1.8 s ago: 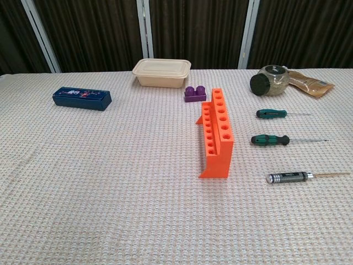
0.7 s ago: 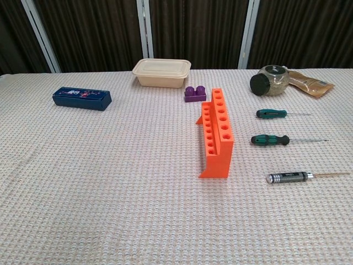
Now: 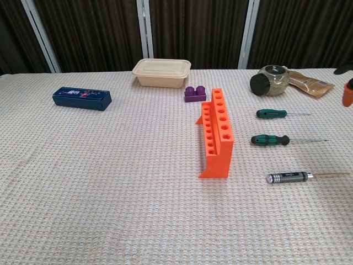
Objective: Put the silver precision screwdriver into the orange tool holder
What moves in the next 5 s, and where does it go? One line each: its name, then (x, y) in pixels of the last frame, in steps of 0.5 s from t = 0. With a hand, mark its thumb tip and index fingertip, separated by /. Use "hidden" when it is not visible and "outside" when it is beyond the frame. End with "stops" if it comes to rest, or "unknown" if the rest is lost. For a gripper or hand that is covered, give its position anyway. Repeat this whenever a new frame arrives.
silver precision screwdriver: (302, 177) (302, 177) (302, 177) (302, 177) (302, 176) (302, 176) (302, 175) (298, 166) (292, 140) (289, 109) (278, 79)
robot hand with orange fingertips: (352, 124)/(346, 105) (312, 152)/(292, 136) (300, 166)/(281, 151) (288, 179)/(272, 165) (282, 185)/(269, 173) (277, 186)/(266, 174) (277, 185)/(267, 174) (278, 175)/(270, 165) (280, 143)/(275, 131) (288, 94)/(287, 77) (284, 50)/(285, 31)

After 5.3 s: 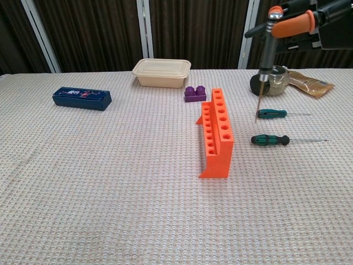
silver precision screwdriver: (265, 64) (241, 63) (236, 67) (232, 73) (230, 82) (230, 94) (229, 107) (228, 116) (229, 118) (232, 118) (231, 118)
robot hand with orange fingertips: (274, 31)/(274, 13) (248, 31)/(250, 14) (240, 35)/(243, 19) (235, 41)/(238, 25) (233, 51)/(236, 35) (233, 66)/(236, 50) (232, 82)/(235, 65) (229, 93)/(232, 75) (228, 98)/(231, 81) (227, 100)/(230, 84) (228, 100)/(232, 84)

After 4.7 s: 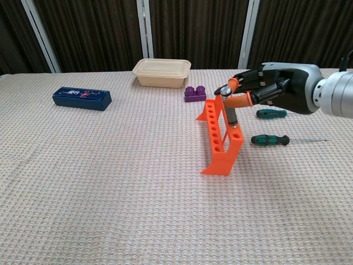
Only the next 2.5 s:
robot hand with orange fingertips: (226, 102)/(230, 87) (229, 98)/(233, 82) (232, 96)/(229, 82) (231, 100)/(217, 82) (253, 82)/(242, 38) (347, 65)/(334, 14)

